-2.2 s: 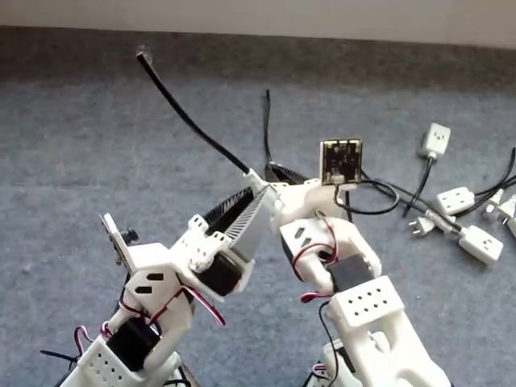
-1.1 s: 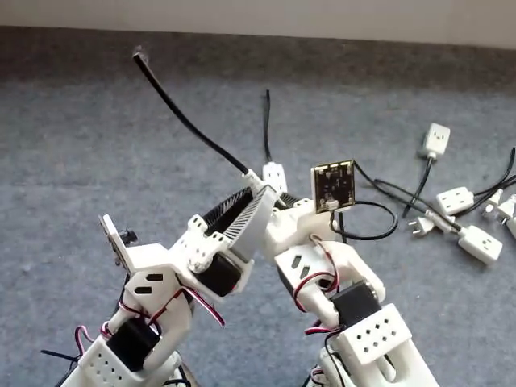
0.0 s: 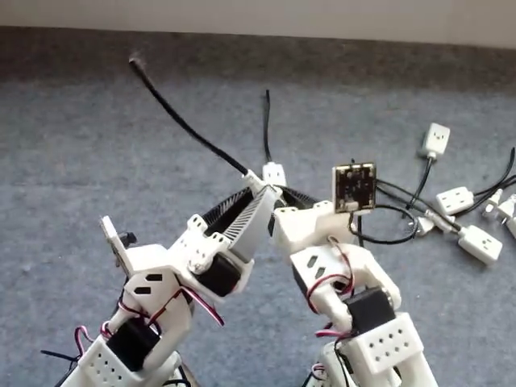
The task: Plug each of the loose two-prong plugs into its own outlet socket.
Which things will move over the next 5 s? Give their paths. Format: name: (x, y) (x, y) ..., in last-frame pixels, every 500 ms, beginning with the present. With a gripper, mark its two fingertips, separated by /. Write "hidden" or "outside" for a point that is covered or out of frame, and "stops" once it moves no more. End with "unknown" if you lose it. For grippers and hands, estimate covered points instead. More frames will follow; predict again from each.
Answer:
white two-prong plug with black cord: (258, 184) (259, 184) (258, 185) (258, 187) (262, 191) (266, 196) hidden hidden hidden hidden hidden
left gripper: (253, 188)/(270, 186) (253, 186)/(271, 186) (249, 186)/(268, 185) (248, 188)/(268, 185) (254, 192)/(273, 191) (260, 197)/(278, 197) (263, 198)/(279, 200) (263, 197)/(276, 201) (263, 196)/(272, 203) (267, 183)/(273, 193) (270, 173)/(273, 185)
right gripper: (269, 193)/(276, 185) (266, 202)/(273, 194) (266, 196)/(273, 188) (270, 184)/(277, 176) (278, 177)/(284, 169) (286, 170)/(291, 162) (304, 184)/(310, 176) (329, 210)/(337, 205) (355, 237)/(364, 234) (364, 243)/(373, 242) (371, 244)/(381, 244)

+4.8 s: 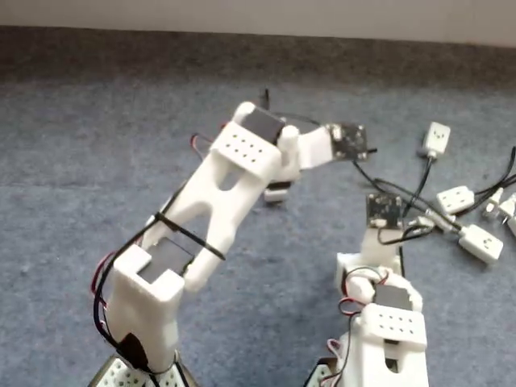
left gripper: (271, 173)/(274, 185) (269, 173)/(272, 185) (271, 173)/(274, 184) (271, 174)/(275, 186) (272, 175)/(276, 187) (273, 178)/(277, 190) (271, 181)/(274, 194) (267, 174)/(275, 187) (261, 150)/(282, 160) (189, 95)/(220, 104) (105, 97)/(142, 96)
right gripper: (367, 244)/(377, 243) (377, 246)/(387, 247) (377, 246)/(387, 247) (377, 246)/(387, 247) (377, 246)/(387, 247) (377, 246)/(387, 247) (377, 246)/(387, 247) (377, 246)/(387, 247) (367, 244)/(383, 244) (319, 230)/(352, 228) (280, 212)/(317, 209)

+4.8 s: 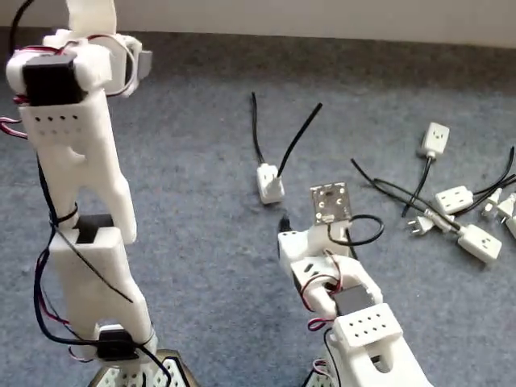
white two-prong plug with black cord: (274, 184) (274, 184) hidden hidden hidden hidden hidden hidden hidden hidden (327, 101)
white outlet socket with black cord: (270, 183) (270, 183) (270, 183) hidden hidden hidden hidden hidden hidden hidden (323, 104)
left gripper: (109, 81)/(147, 77) (98, 123)/(135, 123) (101, 134)/(138, 135) (98, 135)/(135, 136) (96, 134)/(133, 135) (95, 139)/(132, 141) (98, 143)/(135, 145) (98, 143)/(135, 145) (98, 143)/(135, 145) (104, 142)/(141, 143) (141, 151)/(178, 156)
right gripper: (285, 216)/(322, 214) (274, 206)/(310, 202) (260, 189)/(292, 182) (270, 165)/(293, 162) (254, 112)/(277, 105) (269, 104)/(292, 96) (289, 99)/(313, 92) (343, 58)/(369, 56) (316, 82)/(340, 81) (313, 100)/(339, 102) (353, 74)/(385, 81)

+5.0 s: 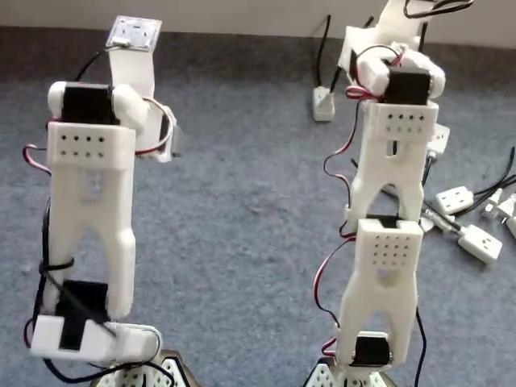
white outlet socket with black cord: (514, 228) (514, 228) hidden hidden hidden hidden hidden (401, 163) (330, 168) (260, 173) (223, 175)
left gripper: (141, 151)/(178, 156) (184, 198)/(213, 211) (198, 217)/(222, 230) (198, 218)/(222, 231) (198, 218)/(222, 231) (198, 218)/(222, 232) (198, 218)/(222, 232) (189, 217)/(213, 229) (167, 213)/(191, 220) (145, 210)/(169, 211) (127, 211)/(152, 205)
right gripper: (353, 74)/(385, 81) (482, 121)/(510, 133) outside outside outside outside outside (386, 157)/(413, 165) (317, 160)/(343, 170) (247, 164)/(272, 175) (211, 169)/(235, 177)

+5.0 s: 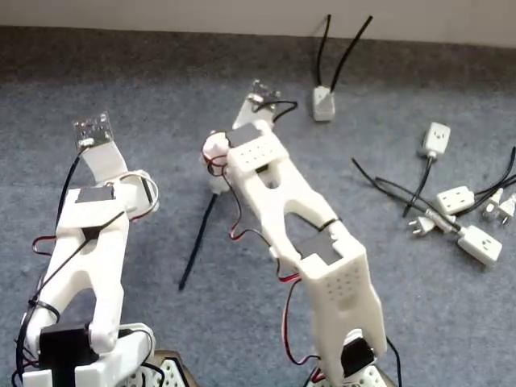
white outlet socket with black cord: (223, 175) (231, 181) (231, 181) (231, 181) (231, 181) (231, 181) (231, 181) (231, 181) (231, 181) (231, 181) hidden
left gripper: (127, 211)/(152, 205) (127, 211)/(152, 205) (127, 211)/(152, 205) (127, 211)/(152, 205) (127, 211)/(152, 205) (127, 211)/(152, 205) (127, 211)/(152, 205) (127, 211)/(152, 205) (127, 211)/(152, 205) (102, 216)/(124, 205) outside
right gripper: (211, 169)/(235, 177) (219, 164)/(252, 176) (332, 177)/(361, 191) (444, 191)/(470, 205) (490, 199)/(513, 213) (492, 204)/(512, 215) (493, 202)/(510, 211) (493, 189)/(508, 197) (493, 177)/(506, 183) (400, 121)/(411, 123) (224, 147)/(236, 144)

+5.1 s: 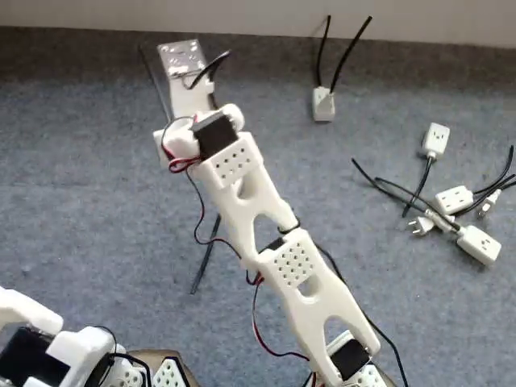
left gripper: outside outside outside outside (141, 214)/(168, 201) (158, 218)/(183, 204) (152, 223)/(175, 207) (148, 226)/(170, 209) (154, 220)/(171, 209) (155, 220)/(169, 213) (151, 224)/(165, 218)
right gripper: (186, 156)/(198, 152) (148, 198)/(158, 190) (234, 182)/(248, 177) (319, 166)/(339, 164) (387, 154)/(411, 154) (387, 160)/(409, 160) (385, 164)/(407, 164) stops

